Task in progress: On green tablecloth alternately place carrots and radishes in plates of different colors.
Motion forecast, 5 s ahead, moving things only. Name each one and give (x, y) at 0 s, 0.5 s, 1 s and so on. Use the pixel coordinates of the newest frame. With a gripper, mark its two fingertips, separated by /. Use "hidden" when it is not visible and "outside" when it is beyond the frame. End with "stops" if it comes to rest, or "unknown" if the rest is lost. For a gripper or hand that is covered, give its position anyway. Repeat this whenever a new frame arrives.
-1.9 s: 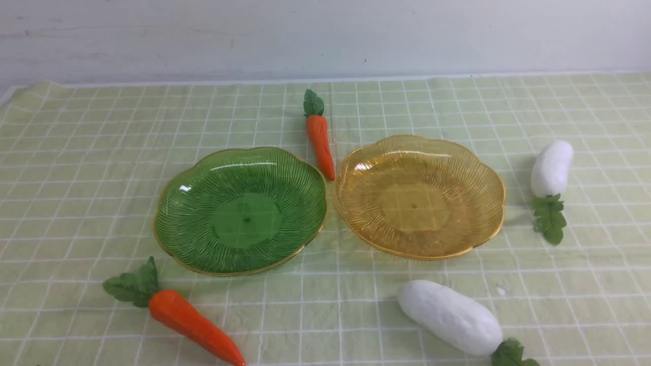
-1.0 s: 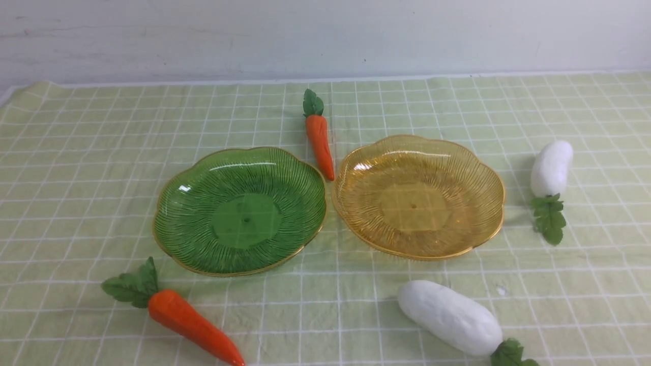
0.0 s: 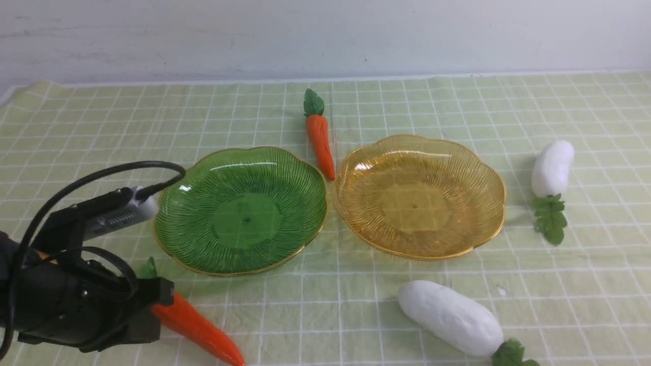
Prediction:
orange carrot with leaves: (177, 313) (177, 313) (177, 313) (165, 326) (169, 232) (198, 199) (214, 208) stops
orange carrot with leaves: (318, 134) (318, 134) (318, 134) (318, 134) (318, 134) (318, 134) (318, 134) (318, 134) (318, 134) (318, 134) (315, 114)
white radish with leaves: (462, 324) (462, 324) (462, 324) (462, 324) (462, 324) (462, 324) (465, 325) (477, 233) (467, 196) (442, 191) (428, 195)
robot's left gripper: (154, 330)/(154, 330) (146, 332)/(150, 331) (129, 329)/(175, 307) (151, 322)/(186, 301) (140, 231)/(168, 220) (182, 170)/(206, 161) (193, 173)/(230, 160) (290, 55)/(291, 55) (308, 127)/(334, 122) (308, 135)/(337, 132) (317, 125)/(330, 124)
robot's right gripper: outside outside (570, 272)/(570, 272) (569, 264)/(569, 264) (571, 254)/(573, 253) (471, 324)/(500, 295) (454, 338)/(481, 314) (467, 253)/(500, 233) (450, 175)/(483, 169) (439, 179)/(480, 172) (445, 166)/(488, 156)

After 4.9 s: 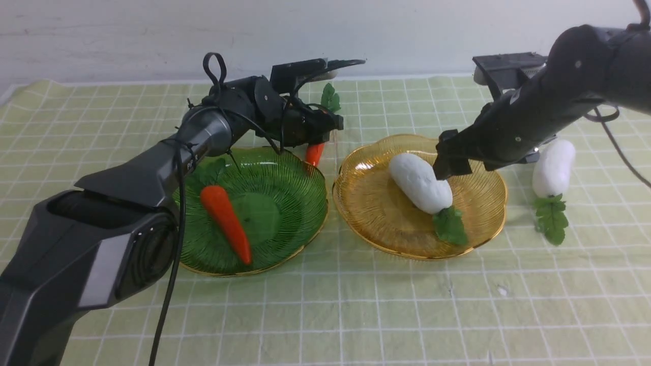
orange carrot with leaves: (321, 128) (290, 58) (274, 129) (263, 191) (274, 209) stops
white radish with leaves: (551, 188) (551, 188) (557, 188) (561, 177) (532, 146) (416, 194) (403, 202) stops
robot's left gripper: (316, 136)/(329, 135) (275, 63)/(291, 65) (246, 179)/(263, 179) (246, 199)/(267, 198) (232, 161)/(267, 160) (185, 175)/(185, 175) (113, 223)/(113, 223) (99, 232)/(99, 232) (102, 219)/(102, 219) (68, 285)/(68, 285) (52, 303)/(52, 303)
robot's right gripper: (440, 174)/(482, 166) (548, 132)/(597, 125) (571, 151)/(613, 163) (537, 168)/(572, 178) (495, 94)/(524, 105) (368, 174)/(399, 169) (421, 90)/(443, 85) outside outside stops

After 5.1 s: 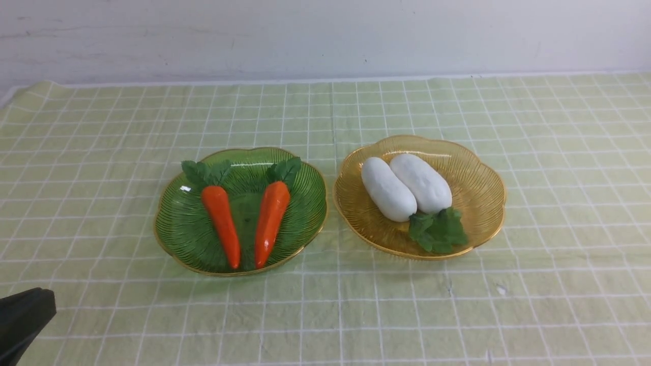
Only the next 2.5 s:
robot's left gripper: (49, 302)/(49, 302) outside outside stops

